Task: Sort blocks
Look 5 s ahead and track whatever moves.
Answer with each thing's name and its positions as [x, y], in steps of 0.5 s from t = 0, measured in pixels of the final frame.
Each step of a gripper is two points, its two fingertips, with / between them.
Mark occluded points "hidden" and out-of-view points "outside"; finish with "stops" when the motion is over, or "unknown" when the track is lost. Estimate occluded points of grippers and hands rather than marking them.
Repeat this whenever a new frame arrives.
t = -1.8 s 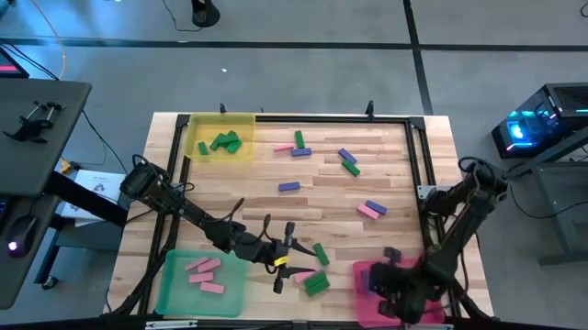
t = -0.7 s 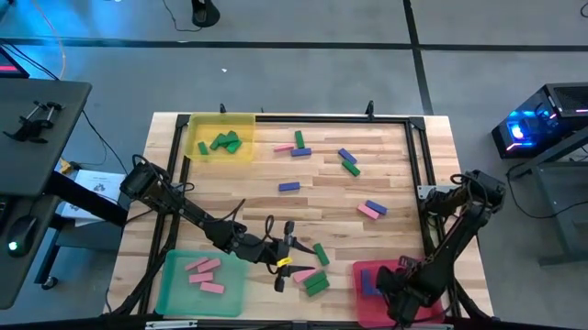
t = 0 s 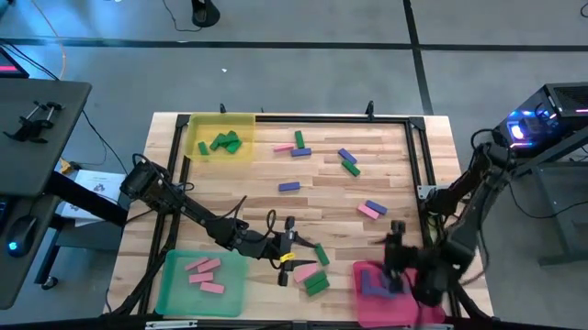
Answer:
blue block: [376, 207] hidden hidden hidden hidden hidden hidden [369, 221] [388, 273] [395, 285] hidden
robot's right gripper: [367, 260]/[368, 244] [383, 209]/[389, 199] [376, 212]/[381, 202] [369, 214]/[374, 204] [370, 205]/[376, 196] [369, 208]/[372, 197] [372, 207]/[373, 203] [370, 221]/[371, 217] [388, 277]/[389, 273] [399, 290]/[401, 280] [363, 280]/[363, 268]

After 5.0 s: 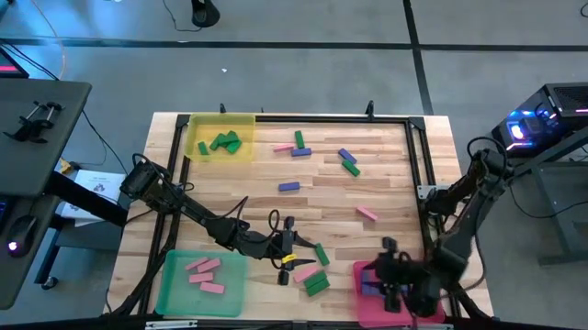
robot's left gripper: [317, 248]/[316, 260] [301, 250]/[301, 262] [298, 245]/[299, 257] [294, 242]/[295, 253] [298, 244]/[298, 256] [328, 252]/[328, 265] [332, 251]/[331, 267] [336, 253]/[336, 263] [329, 243]/[330, 248] [262, 163]/[265, 167] [232, 131]/[236, 133]
robot's right gripper: [363, 280]/[363, 268] [319, 271]/[319, 255] [318, 256]/[325, 243] [322, 247]/[323, 243] [315, 241]/[316, 236] [323, 255]/[323, 249] [322, 256]/[322, 251] [321, 254]/[320, 248] [322, 258]/[322, 245] [353, 244]/[356, 230] [353, 243]/[356, 230]

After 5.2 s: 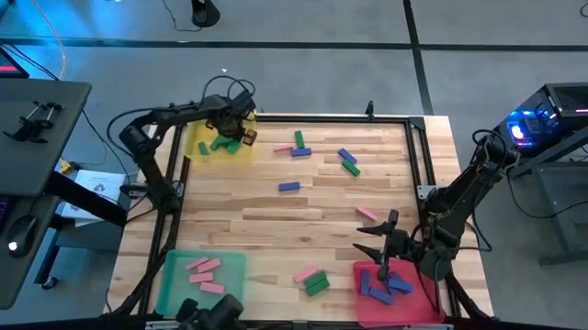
blue block: [288, 186] [288, 186] [288, 186] [288, 186] [288, 186] [288, 186] [289, 187] [293, 195] [297, 203] [309, 231] [316, 248]
robot's left gripper: [232, 137]/[236, 138] [225, 135]/[237, 141] [249, 136]/[259, 146] [297, 191]/[303, 205] [291, 192]/[300, 203] [289, 181]/[295, 193] [285, 184]/[292, 196] [292, 197]/[296, 211] [293, 204]/[296, 213] [311, 236]/[311, 240] [316, 248]/[315, 253]
robot's right gripper: [353, 243]/[356, 230] [353, 243]/[356, 230] [353, 242]/[356, 229] [343, 239]/[347, 227] [331, 243]/[335, 231] [331, 244]/[334, 232] [331, 244]/[334, 232] [331, 243]/[334, 232] [331, 244]/[334, 233] [331, 245]/[334, 234] [327, 255]/[328, 242]

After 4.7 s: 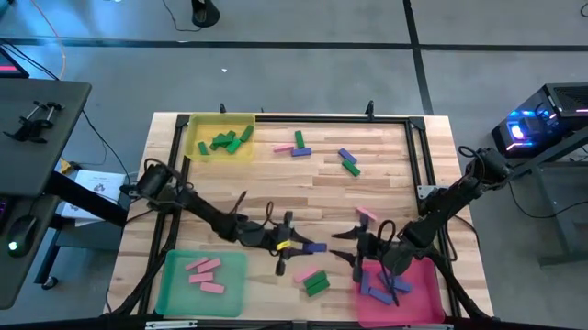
blue block: [315, 247] [317, 249] [317, 251] hidden hidden hidden hidden [379, 283] stops
pink block: [366, 214] [366, 214] [366, 214] [366, 214] [366, 214] [366, 214] [366, 214] [366, 214] [366, 214] [361, 218] [349, 230]
robot's right gripper: [329, 249]/[331, 237] [324, 261]/[324, 248] [321, 256]/[321, 248] [345, 269]/[344, 263] [389, 291]/[390, 286] [378, 286]/[379, 281] [379, 289]/[380, 279] [374, 269]/[375, 258] [368, 221]/[372, 212] [368, 215]/[372, 208] [336, 231]/[337, 229]

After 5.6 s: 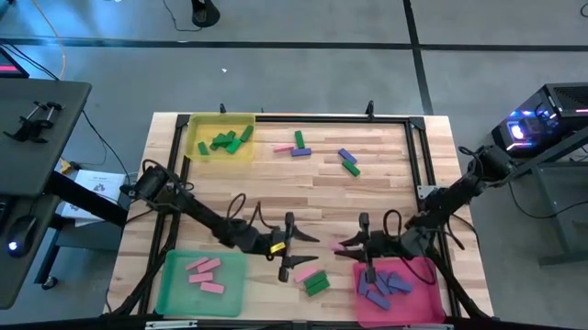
pink block: [338, 247] [336, 247] [336, 247] [336, 248] [336, 249] [335, 251] [330, 252] [296, 259] [261, 267] [227, 274] hidden
robot's left gripper: [320, 242]/[319, 256] [329, 240]/[328, 255] [333, 242]/[332, 257] [332, 246]/[332, 253] [332, 249]/[332, 250] [331, 252]/[331, 253] [326, 251]/[326, 252] [273, 265]/[274, 266] [230, 287]/[230, 288] [230, 273]/[231, 275] [241, 259]/[242, 263]

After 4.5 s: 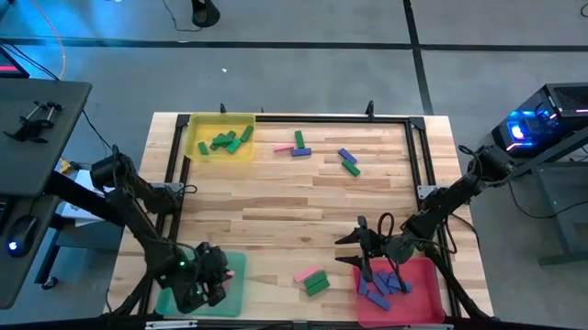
green block: [315, 280] [315, 280] [315, 280] [315, 280] [315, 280] [315, 280] [315, 280] [315, 280] [317, 280] [324, 258] hidden
robot's left gripper: [230, 273]/[231, 275] [241, 259]/[242, 263] [235, 264]/[238, 273] [276, 262]/[276, 274] [312, 264]/[311, 275] [322, 278]/[318, 288] [323, 274]/[321, 279] [322, 275]/[321, 276] [320, 282]/[320, 282] [329, 258]/[329, 258] [319, 231]/[319, 231]

